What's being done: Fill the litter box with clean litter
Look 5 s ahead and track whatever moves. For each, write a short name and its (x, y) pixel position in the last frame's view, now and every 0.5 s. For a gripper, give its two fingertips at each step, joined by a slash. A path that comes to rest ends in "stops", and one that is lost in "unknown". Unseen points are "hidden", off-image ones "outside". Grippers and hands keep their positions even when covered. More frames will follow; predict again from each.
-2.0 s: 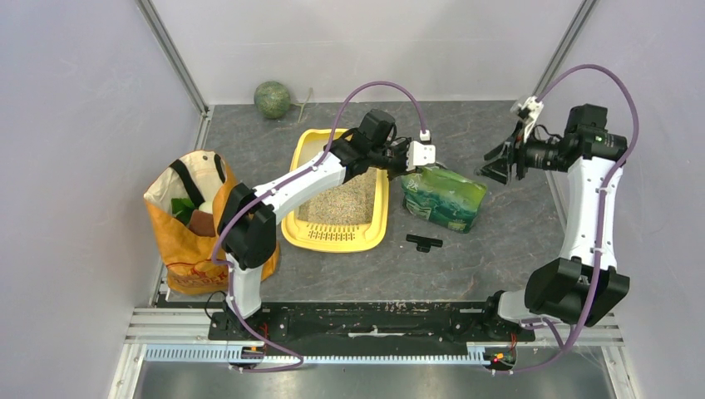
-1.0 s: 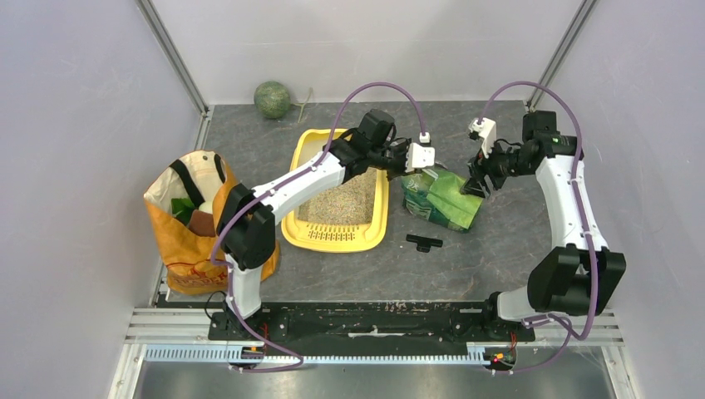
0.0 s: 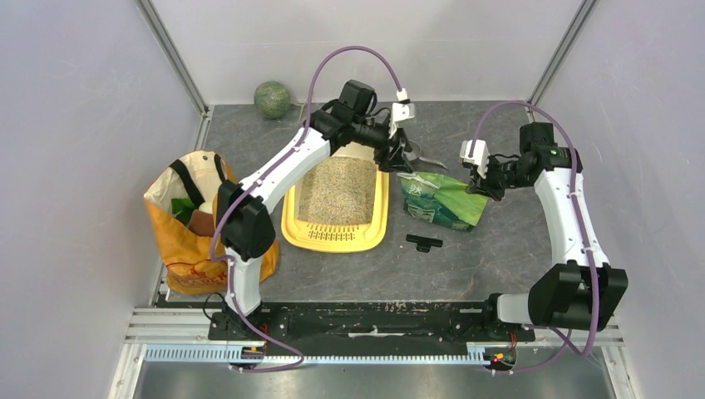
green litter bag: (443, 202) (444, 202) (446, 204) (447, 205) (446, 202) (437, 201) (432, 197) stops
robot's left gripper: (412, 152)/(413, 170) (417, 166)/(418, 177) (414, 183)/(414, 188) (416, 184)/(416, 184) (415, 180)/(415, 180) (402, 178)/(402, 178) (394, 171)/(395, 178) (380, 148)/(385, 167) (391, 234)/(389, 250) (430, 251)/(428, 261) (429, 244)/(427, 253)
robot's right gripper: (467, 189)/(467, 189) (467, 190)/(467, 190) (466, 193)/(467, 192) (454, 191)/(458, 176) (459, 184)/(459, 184) (446, 184)/(446, 184) (440, 181)/(441, 176) (439, 188)/(446, 163) (439, 167)/(454, 144) (448, 151)/(472, 135) (459, 143)/(485, 129)

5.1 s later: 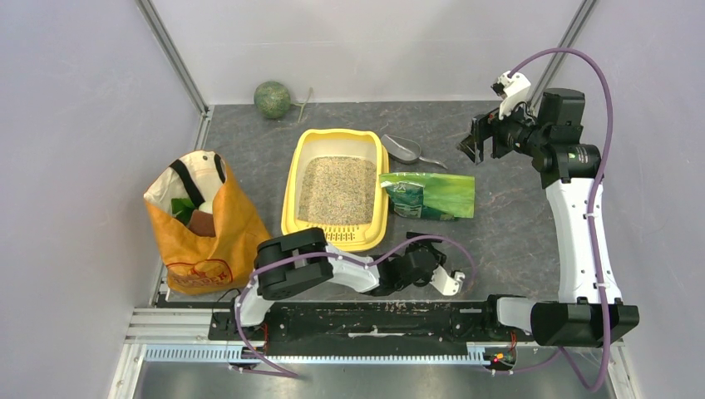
black bag clip: (424, 240) (425, 231) (430, 233) (423, 230) (406, 217) (391, 207) stops
robot's left gripper: (428, 240)/(427, 249) (426, 234)/(426, 234) (438, 232)/(438, 232) (412, 208)/(412, 208) (381, 196)/(381, 196) (385, 199)/(385, 199) (390, 202)/(390, 202) (389, 190)/(388, 202) (383, 192)/(384, 220) (392, 197)/(393, 215) (394, 203)/(395, 211)
robot's right gripper: (459, 143)/(485, 129) (460, 144)/(486, 129) (461, 138)/(488, 122) (465, 142)/(488, 126) (431, 194)/(436, 172) (411, 213)/(411, 191) (405, 206)/(405, 201) stops

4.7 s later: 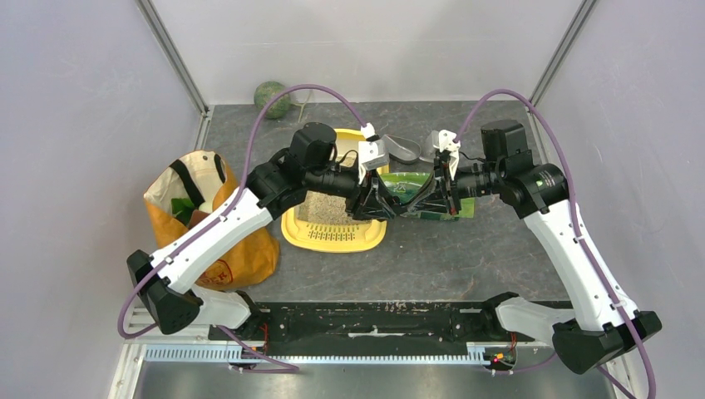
black bag clip: (394, 212) (394, 212) (394, 208) (393, 193) (391, 176) (395, 166) (407, 167) (412, 167) (410, 170) (409, 174) (406, 175)
robot's left gripper: (393, 200)/(395, 214) (394, 202)/(395, 213) (394, 207)/(394, 208) (388, 191)/(388, 191) (383, 171)/(383, 171) (395, 164)/(395, 164) (404, 167)/(404, 167) (409, 165)/(409, 165) (411, 167)/(411, 167) (407, 172)/(407, 172) (403, 172)/(403, 172)
robot's right gripper: (408, 204)/(408, 204) (408, 204)/(408, 204) (409, 205)/(409, 203) (420, 197)/(427, 172) (436, 178)/(444, 157) (441, 179)/(444, 169) (443, 176)/(443, 176) stops

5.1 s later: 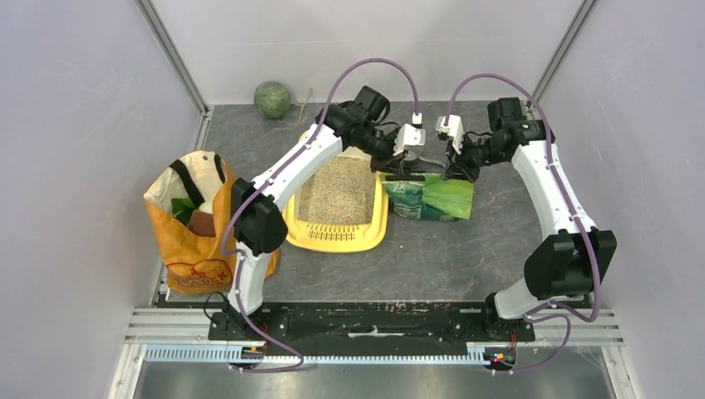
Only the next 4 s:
robot's left gripper: (403, 174)/(403, 174) (404, 174)/(404, 174) (404, 174)/(404, 174) (404, 174)/(404, 174) (402, 173)/(401, 190) (375, 159)/(377, 179) (328, 126)/(344, 146) (277, 127)/(302, 134) (262, 160)/(290, 165)
robot's right gripper: (443, 176)/(443, 176) (443, 176)/(443, 176) (443, 176)/(443, 176) (443, 176)/(443, 176) (443, 176)/(443, 176) (447, 175)/(447, 175) (445, 178)/(456, 156) (459, 139)/(487, 130) (465, 147)/(496, 150)

